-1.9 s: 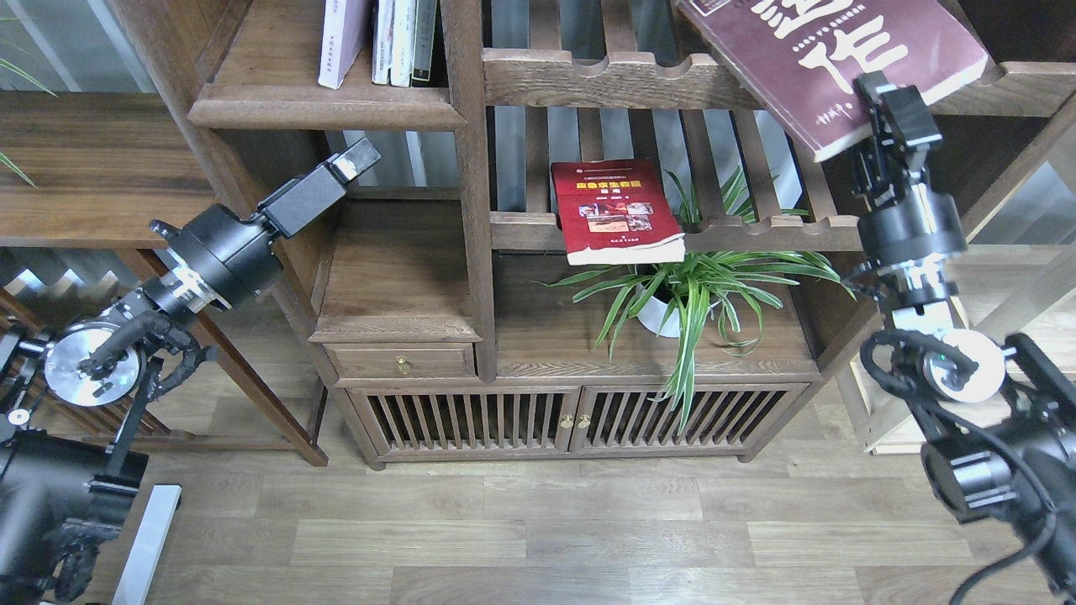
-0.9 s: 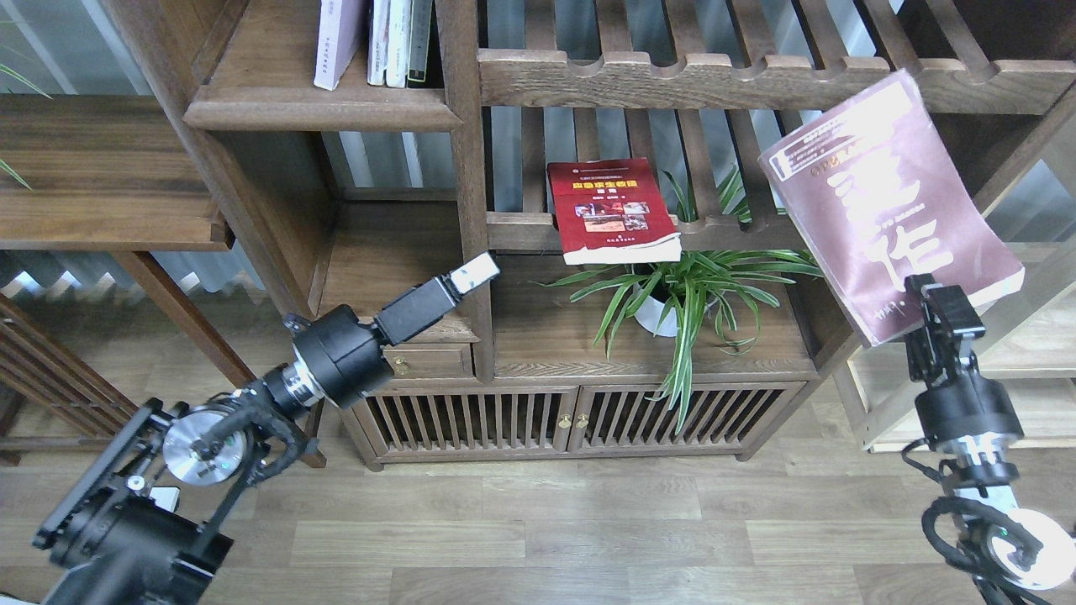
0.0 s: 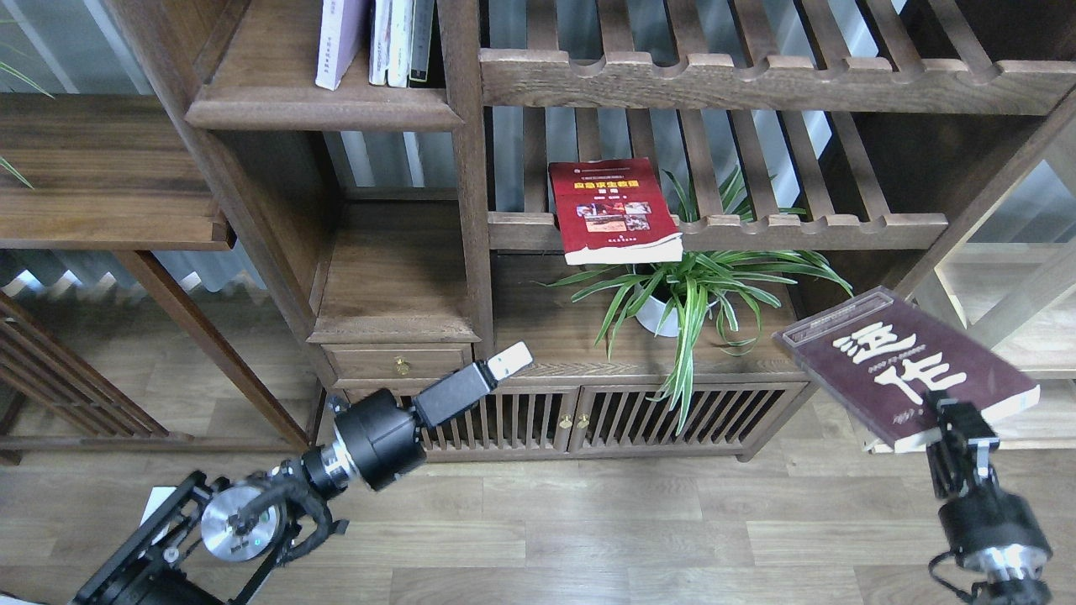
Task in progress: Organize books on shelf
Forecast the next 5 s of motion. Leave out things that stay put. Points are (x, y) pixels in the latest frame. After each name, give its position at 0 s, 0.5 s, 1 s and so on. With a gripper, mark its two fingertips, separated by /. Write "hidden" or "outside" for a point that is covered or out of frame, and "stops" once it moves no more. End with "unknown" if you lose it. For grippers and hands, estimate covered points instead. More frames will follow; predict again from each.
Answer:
maroon book with white characters: (906, 366) (802, 381) (665, 393) (572, 387) (523, 392) (493, 397) (495, 399) (490, 393) (486, 387) (466, 380) (421, 354)
robot's left gripper: (509, 318)/(551, 398) (473, 381)/(521, 451) (422, 425)/(479, 479) (398, 443)/(456, 488) (412, 428)/(468, 469) (411, 403)/(465, 444) (418, 378)/(471, 423) (442, 386)/(462, 403) (461, 392)/(461, 393) (440, 390)/(440, 390) (411, 363)/(411, 363)
robot's right gripper: (936, 393)/(933, 393) (832, 405)/(830, 406) (708, 413)/(706, 414) (615, 407)/(612, 408) (545, 410)/(543, 412) (543, 416)/(540, 417) (542, 416)/(539, 418) (540, 414)/(538, 416) (539, 413)/(536, 414) (577, 399)/(533, 424) (624, 387)/(576, 410)

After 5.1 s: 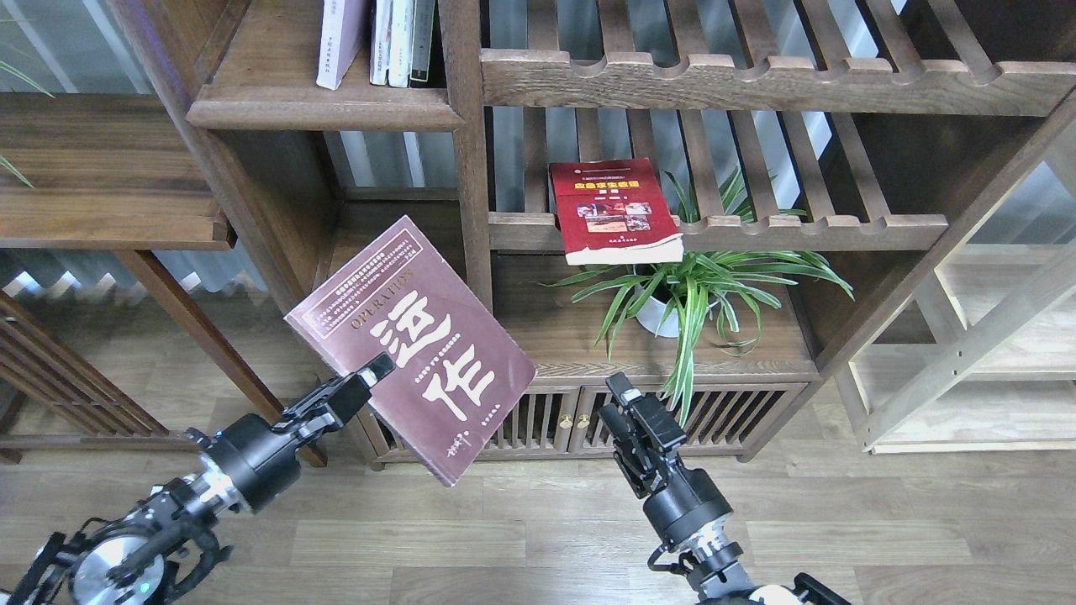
maroon book with white characters: (410, 348) (333, 328) (242, 220) (170, 127) (134, 83) (137, 60) (174, 41) (201, 17) (189, 17) (175, 25) (197, 13)
robot's left gripper: (394, 364)/(394, 364) (317, 345)/(317, 345) (220, 238)/(220, 238) (158, 141)/(158, 141) (105, 89)/(105, 89) (94, 59)/(94, 59) (138, 31)/(138, 31) outside outside outside outside
robot's right gripper: (630, 385)/(582, 407) (635, 376)/(587, 398) (639, 364)/(591, 384) (639, 354)/(590, 373) (643, 346)/(593, 365) (643, 344)/(593, 363) (640, 338)/(591, 357) (642, 336)/(593, 355) (648, 333)/(598, 352) stops

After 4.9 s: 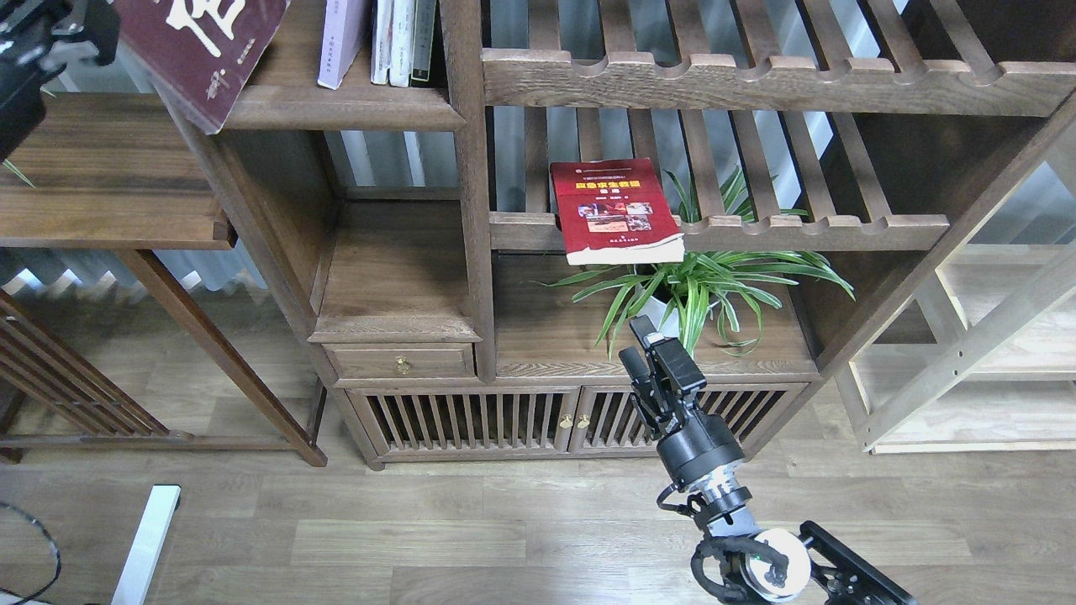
maroon book with white characters: (192, 13) (242, 7) (266, 11) (289, 16) (294, 17) (301, 18) (308, 19) (315, 20) stops
robot's left gripper: outside outside outside outside outside outside outside outside outside outside outside/(312, 4)
robot's right gripper: (653, 330)/(604, 348) (654, 330)/(605, 348) (654, 328)/(604, 346) (669, 326)/(618, 342) (670, 327)/(619, 343) (673, 333)/(623, 348) (676, 333)/(621, 349) (680, 335)/(623, 352) (686, 340)/(621, 359) (685, 306)/(619, 319) (686, 300)/(619, 312)

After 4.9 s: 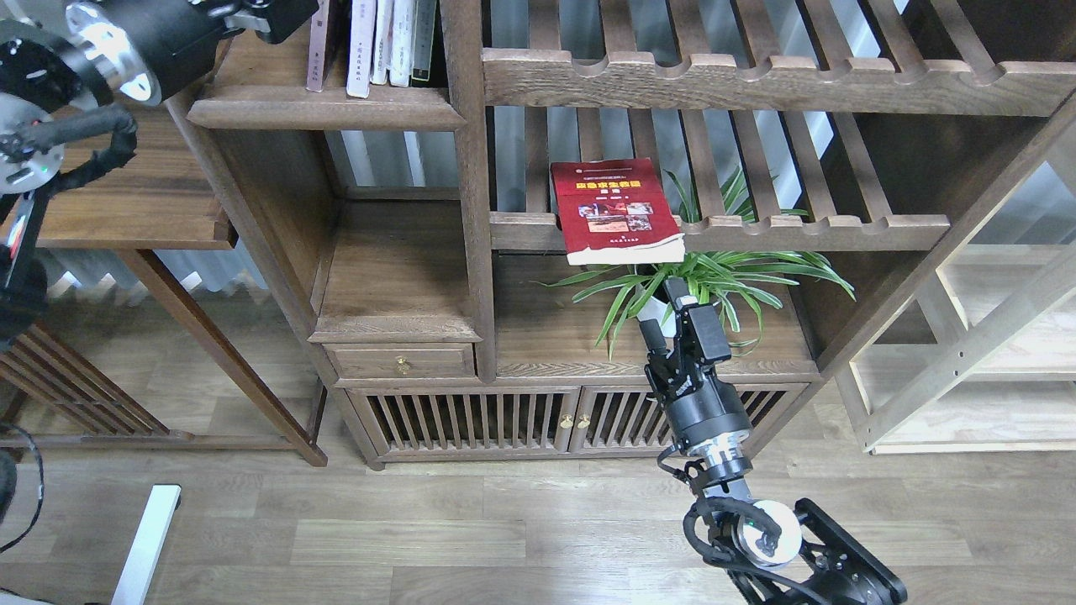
robot's left gripper: outside outside/(330, 69) (352, 76)/(405, 163) (337, 199)/(399, 268) (318, 297)/(385, 352) (289, 315)/(358, 365) (287, 314)/(356, 365) (270, 314)/(340, 364) (258, 313)/(329, 362) (243, 311)/(315, 359) (233, 314)/(306, 362)
robot's right gripper: (687, 300)/(620, 312) (682, 300)/(615, 313) (675, 302)/(609, 316) (668, 298)/(602, 314) (683, 302)/(618, 315) (665, 270)/(599, 283) (642, 273)/(578, 287) (666, 249)/(603, 260) (653, 254)/(591, 268) (651, 229)/(589, 244) (637, 234)/(599, 245)

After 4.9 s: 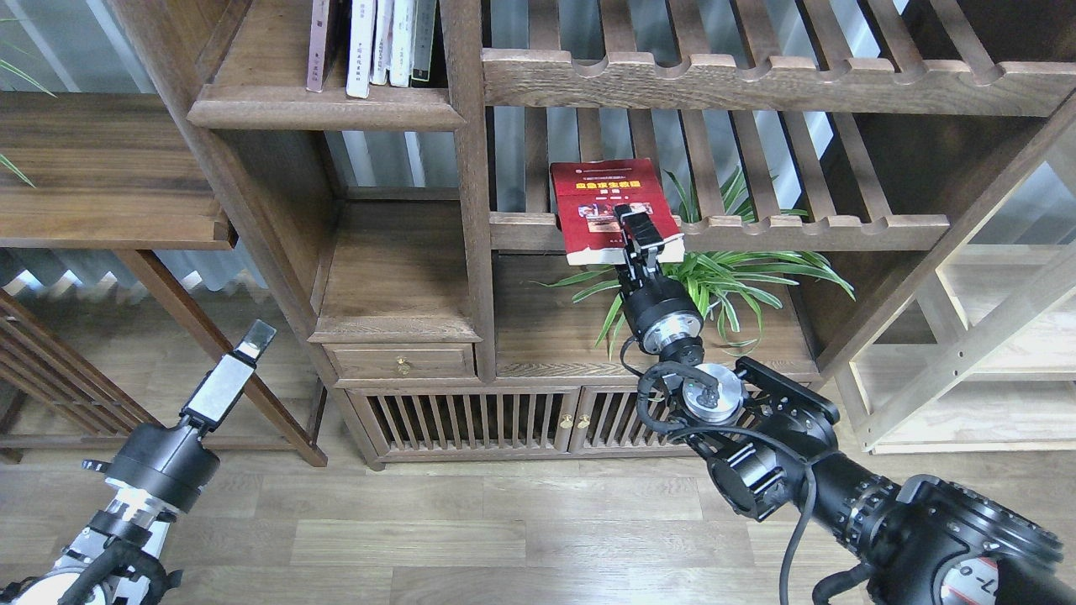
red book with yellow title: (615, 212) (617, 203) (599, 224) (567, 237) (578, 280) (564, 328) (495, 366) (460, 376) (445, 392) stops
robot's left gripper: (233, 314)/(306, 362) (215, 320)/(291, 366) (207, 324)/(283, 369) (247, 260)/(330, 302) (338, 282)/(412, 328) (365, 341)/(429, 389) (370, 370)/(423, 426) (368, 370)/(419, 424) (382, 368)/(421, 410) (407, 392)/(422, 409) (400, 385)/(411, 399)
robot's right gripper: (641, 234)/(596, 246) (621, 228)/(618, 229) (620, 239)/(617, 240) (562, 267)/(560, 268) (567, 308)/(564, 309) (581, 364)/(578, 366) (496, 408)/(493, 410) (473, 409)/(470, 412) (467, 441)/(465, 444) stops

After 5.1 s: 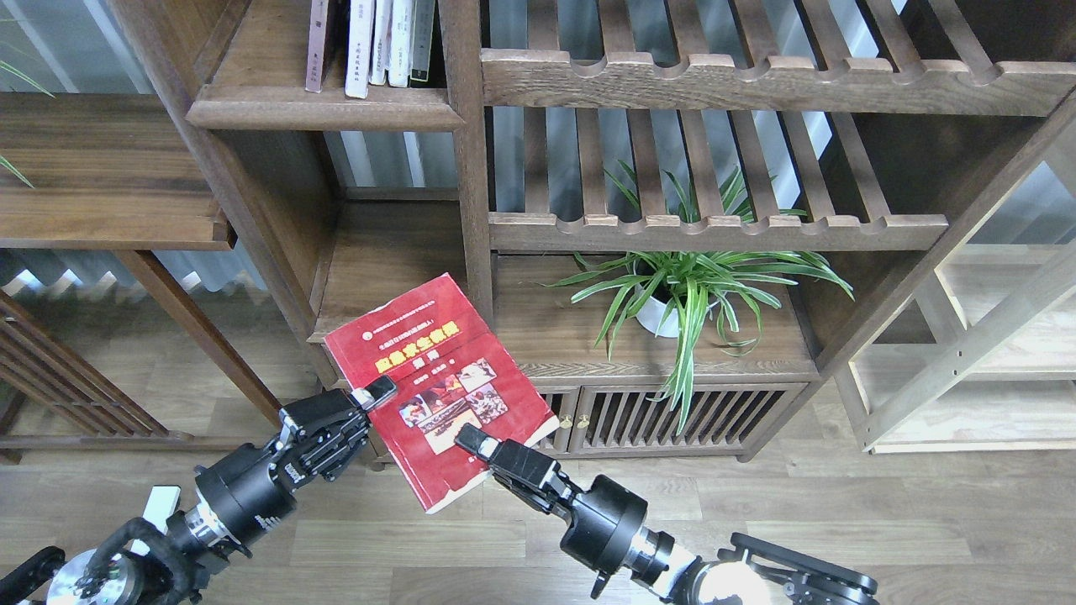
red book with yellow title: (441, 392) (437, 400) (424, 405) (405, 385) (374, 346) (314, 290) (248, 232) (186, 173) (152, 121) (147, 89) (157, 44)
robot's left gripper: (397, 379)/(412, 397) (406, 365)/(415, 378) (391, 386)/(391, 387) (392, 394)/(393, 395) (352, 333)/(353, 335) (318, 271)/(319, 273) (239, 242)/(239, 243) (141, 170)/(142, 171) (112, 108)/(113, 109) (110, 99)/(110, 101) (94, 15)/(96, 17)
robot's right gripper: (466, 436)/(464, 439) (460, 449)/(458, 452) (470, 429)/(456, 449) (555, 366)/(502, 426) (648, 373)/(595, 415) (656, 310)/(596, 339) (656, 291)/(592, 315) (652, 289)/(589, 314) (649, 286)/(586, 311) stops

